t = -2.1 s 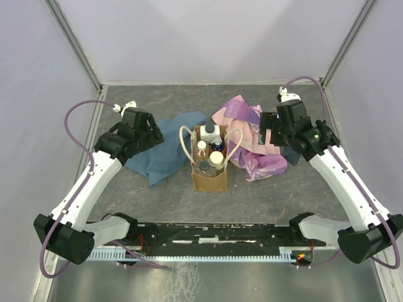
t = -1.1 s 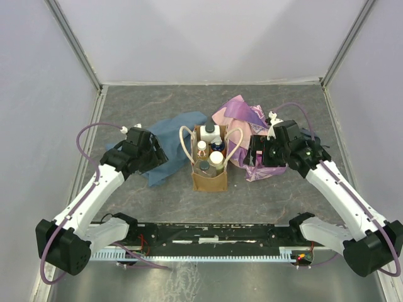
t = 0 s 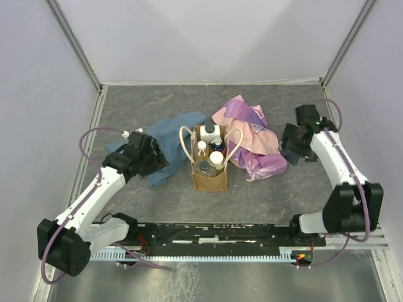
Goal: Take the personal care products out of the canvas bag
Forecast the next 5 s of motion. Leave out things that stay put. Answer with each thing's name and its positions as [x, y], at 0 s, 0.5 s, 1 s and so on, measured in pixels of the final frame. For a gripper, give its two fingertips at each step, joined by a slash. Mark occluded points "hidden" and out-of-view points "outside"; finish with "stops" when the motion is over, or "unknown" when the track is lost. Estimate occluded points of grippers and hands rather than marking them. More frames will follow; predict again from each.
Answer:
pink and purple cloth: [250, 140] [250, 140] [250, 140] [250, 140] [250, 140] [250, 140] [254, 137] [280, 125] [295, 122] [296, 120] [299, 118]
small dark grey-blue cloth: [298, 145] [298, 145] [298, 143] [320, 155] [335, 163] [338, 166] stops
robot's right gripper: [283, 153]/[305, 160] [283, 142]/[300, 152] [277, 129]/[291, 139] [310, 145]/[323, 156] [297, 121]/[315, 131] [246, 133]/[263, 136] [240, 140]/[257, 143] [289, 118]/[304, 126] [281, 87]/[299, 94] [270, 128]/[288, 134] [285, 125]/[302, 133]

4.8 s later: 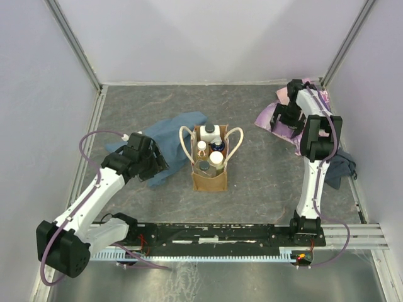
blue cloth: [161, 146] [161, 146] [161, 146] [119, 145] [117, 144] [120, 137] [126, 123] [129, 118] [129, 117] [126, 117] [122, 117]
pink and purple cloth: [297, 118] [302, 117] [305, 119] stops
robot's left gripper: [153, 175]/[168, 167] [158, 169]/[172, 162] [164, 152]/[176, 146] [112, 156]/[117, 144] [106, 144]/[111, 133] [117, 149]/[121, 140] [172, 103]/[178, 98] [150, 111]/[156, 104] [147, 125]/[153, 119] [131, 124]/[136, 118] [160, 115]/[168, 109]
robot's right gripper: [274, 131]/[292, 138] [279, 115]/[297, 124] [265, 104]/[287, 111] [261, 119]/[282, 125] [258, 124]/[278, 130] [256, 127]/[276, 133] [251, 129]/[271, 134] [250, 129]/[270, 135] [251, 131]/[271, 136] [247, 130]/[267, 133] [216, 133]/[236, 129]

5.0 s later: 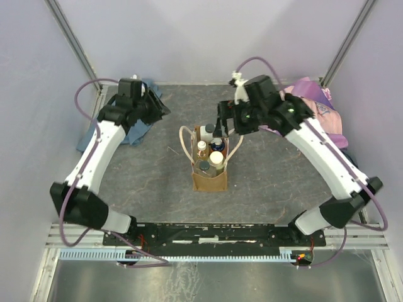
clear amber bottle with white cap: [202, 155] [202, 155] [202, 155] [202, 155] [202, 155] [201, 155] [202, 155] [202, 155] [202, 155] [202, 151] [202, 141]
robot's left gripper: [160, 117]/[169, 111] [157, 148]/[166, 143] [157, 168]/[166, 161] [157, 171]/[166, 164] [157, 175]/[166, 169] [157, 176]/[166, 170] [158, 178]/[167, 172] [158, 180]/[167, 173] [159, 180]/[167, 174] stops
robot's right gripper: [213, 135]/[233, 131] [196, 150]/[215, 144] [196, 154]/[211, 149] [197, 151]/[209, 147] [199, 149]/[211, 145] [204, 135]/[208, 134] [199, 135]/[209, 133] [197, 143]/[207, 140] [198, 145]/[205, 143] [200, 144]/[207, 142] [198, 123]/[206, 121]

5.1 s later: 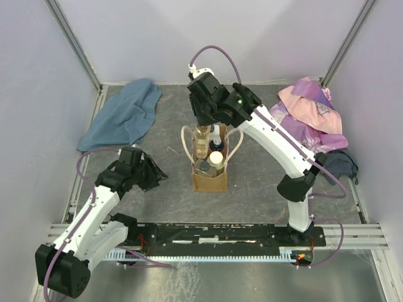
clear amber bottle with white cap: [202, 138] [213, 128] [227, 110] [242, 103] [253, 104] [254, 114] [253, 119] [251, 121] [251, 121] hidden [251, 121]
robot's left gripper: [159, 183]/[167, 177] [159, 183]/[167, 177] [159, 185]/[167, 178] [158, 187]/[167, 181] [158, 187]/[167, 181] [158, 190]/[166, 184] [158, 190]/[166, 184] [158, 189]/[166, 183] [158, 166]/[165, 160] [199, 151]/[208, 149] [202, 155]/[211, 154]
robot's right gripper: [198, 119]/[206, 117] [209, 106]/[217, 103] [226, 89]/[234, 88] [243, 79]/[252, 78] [254, 81]/[263, 81] [257, 97]/[264, 96] [254, 101]/[261, 101] [249, 103]/[261, 104] [237, 98]/[249, 98] [212, 128]/[222, 125] [209, 144]/[225, 139]

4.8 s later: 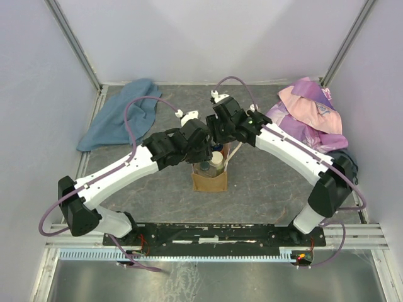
orange bottle with dark blue top: [217, 152] [218, 151] [218, 150] [221, 115] [253, 110] [270, 122] [267, 134] [262, 140] [258, 143] stops
pale green bottle with cream cap: [216, 165] [216, 165] [216, 165] [216, 165] [216, 165] [216, 165] [216, 165] [216, 165] [214, 163] [210, 151] [200, 141]
robot's left gripper: [202, 156]/[211, 155] [201, 156]/[210, 154] [200, 159]/[209, 157] [199, 159]/[209, 157] [204, 156]/[213, 154] [207, 157]/[220, 155] [213, 157]/[227, 157] [210, 159]/[223, 159] [207, 156]/[219, 156] [205, 138]/[219, 138] [192, 126]/[206, 125]
robot's right gripper: [211, 140]/[224, 137] [208, 148]/[222, 144] [211, 147]/[223, 143] [214, 106]/[230, 102] [245, 93]/[263, 91] [264, 110]/[280, 109] [261, 124]/[276, 123] [257, 129]/[271, 130] [253, 133]/[266, 133] [251, 129]/[272, 130] [240, 126]/[256, 126]

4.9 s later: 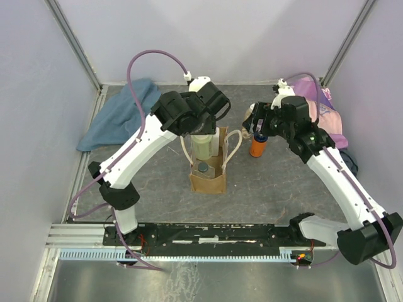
pale green bottle with cream cap: [202, 142] [188, 132] [160, 127] [158, 138] [159, 142] [163, 137] stops
robot's left gripper: [195, 127]/[209, 127] [175, 117]/[190, 114] [139, 112]/[155, 107] [149, 129]/[163, 127] [148, 131]/[161, 128] [154, 125]/[165, 122] [153, 125]/[164, 122] [143, 121]/[165, 113] [159, 122]/[179, 116] [164, 130]/[184, 123] [172, 133]/[192, 128]
robot's right gripper: [243, 124]/[261, 124] [235, 137]/[239, 136] [235, 138]/[239, 137] [237, 140]/[241, 140] [238, 140]/[244, 140] [241, 141]/[256, 139] [242, 132]/[259, 128] [209, 129]/[224, 127] [198, 140]/[218, 136] [199, 138]/[220, 134] [200, 135]/[219, 133]

